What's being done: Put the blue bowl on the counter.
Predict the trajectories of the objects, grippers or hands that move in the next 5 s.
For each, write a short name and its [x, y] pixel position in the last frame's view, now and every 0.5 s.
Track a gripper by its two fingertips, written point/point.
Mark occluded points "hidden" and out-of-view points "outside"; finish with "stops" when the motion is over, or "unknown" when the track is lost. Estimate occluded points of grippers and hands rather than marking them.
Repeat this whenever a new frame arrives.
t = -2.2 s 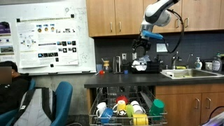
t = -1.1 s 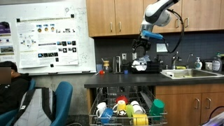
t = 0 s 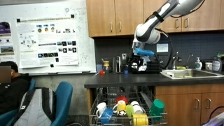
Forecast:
gripper: [137, 71]/[128, 70] [133, 78]/[125, 77] [126, 83]/[117, 82] [124, 86]/[114, 85] [119, 86]/[109, 85] [114, 92]/[103, 91] [112, 98]/[101, 98] [114, 104]/[102, 104] [117, 107]/[105, 107] [116, 110]/[105, 109] [114, 111]/[102, 110]

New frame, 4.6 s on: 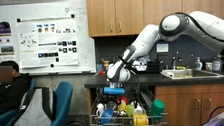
blue bowl: [107, 116] [106, 116] [106, 116] [105, 116] [105, 116] [105, 116] [104, 116] [102, 116] stops
gripper: [116, 110]/[105, 110] [113, 110]/[102, 109] [112, 112]/[101, 111] [111, 115]/[99, 114] [111, 115]/[99, 114] [112, 116]/[101, 115] [111, 113]/[100, 110] [105, 110]/[97, 107] [106, 112]/[96, 108] [105, 113]/[95, 109] [101, 112]/[95, 110]

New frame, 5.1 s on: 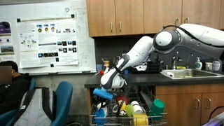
gripper: [100, 111]/[96, 110] [99, 113]/[97, 112] [99, 112]/[97, 111] [99, 103]/[97, 102] [104, 103]/[98, 100] [108, 106]/[98, 101] [106, 107]/[96, 103] [105, 110]/[95, 106] [105, 112]/[95, 109] [102, 113]/[94, 110] [97, 112]/[95, 111]

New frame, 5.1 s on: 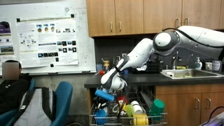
blue bowl: [101, 117] [101, 117] [101, 116] [101, 111] [102, 108] stops
gripper: [97, 112]/[96, 112] [97, 114]/[96, 113] [97, 113]/[96, 112] [97, 107]/[97, 106] [100, 97]/[99, 96] [103, 85]/[103, 84] [106, 88]/[102, 86] [110, 94]/[100, 92] [113, 99]/[102, 99] [114, 106]/[103, 106] [115, 105]/[104, 106]

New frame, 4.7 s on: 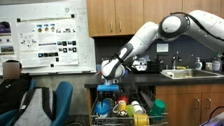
blue bowl: [103, 107] [103, 107] [103, 107] [102, 107] [101, 104] [100, 98] [99, 91] [100, 84] [101, 80] stops
gripper: [114, 106]/[103, 107] [116, 104]/[106, 106] [113, 106]/[107, 107] [109, 106]/[109, 106] [109, 103]/[108, 103] [108, 97]/[107, 97] [106, 89]/[106, 89] [106, 83]/[105, 83] [106, 79]/[106, 79] stops

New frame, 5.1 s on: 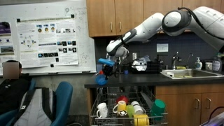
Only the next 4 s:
blue bowl: [101, 79] [102, 78] [104, 78] [104, 78] [105, 78] [105, 78] [106, 78] stops
gripper: [106, 80]/[106, 80] [107, 78]/[107, 78] [108, 78]/[108, 78] [109, 79]/[109, 78] [109, 79]/[108, 79] [109, 79]/[109, 79] [110, 79]/[110, 79] [112, 79]/[109, 78] [112, 80]/[106, 77]

